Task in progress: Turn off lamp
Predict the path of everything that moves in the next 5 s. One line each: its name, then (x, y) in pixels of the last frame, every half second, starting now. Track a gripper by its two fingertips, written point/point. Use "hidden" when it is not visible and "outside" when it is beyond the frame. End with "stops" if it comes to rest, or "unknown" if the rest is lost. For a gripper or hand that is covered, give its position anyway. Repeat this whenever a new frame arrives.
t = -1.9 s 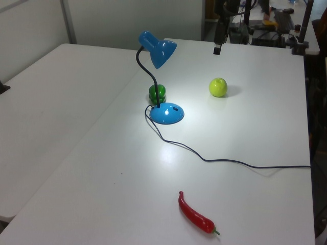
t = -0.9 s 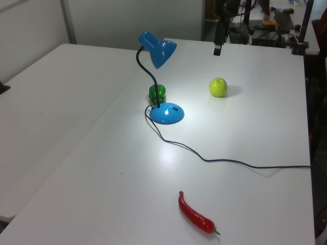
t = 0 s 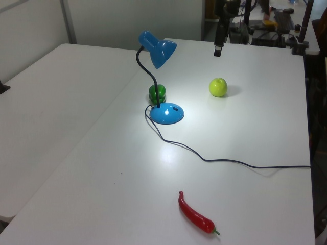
gripper: (220, 46)/(217, 55) (219, 50)/(217, 56) (218, 53)/(218, 55) (217, 57)/(217, 57) (217, 64)/(217, 64) (218, 75)/(218, 75) (222, 89)/(222, 89) (216, 98)/(216, 98) (201, 102)/(201, 102) (189, 100)/(189, 100) (183, 101)/(183, 101)

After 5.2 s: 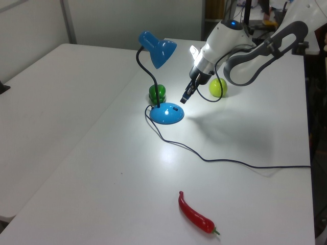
gripper: (183, 102)/(182, 102) (181, 105)/(181, 105) (180, 107)/(180, 107) (178, 108)/(178, 108) (177, 109)/(177, 109) (177, 109)/(177, 109) (177, 109)/(177, 109) (178, 110)/(178, 110) (186, 112)/(186, 112) (206, 98)/(206, 99) (226, 73)/(222, 82)

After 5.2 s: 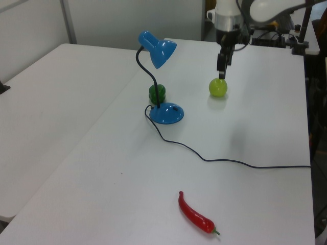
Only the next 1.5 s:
gripper: (228, 65)/(222, 77) (230, 45)/(223, 53) (229, 38)/(225, 44) (227, 34)/(223, 40)

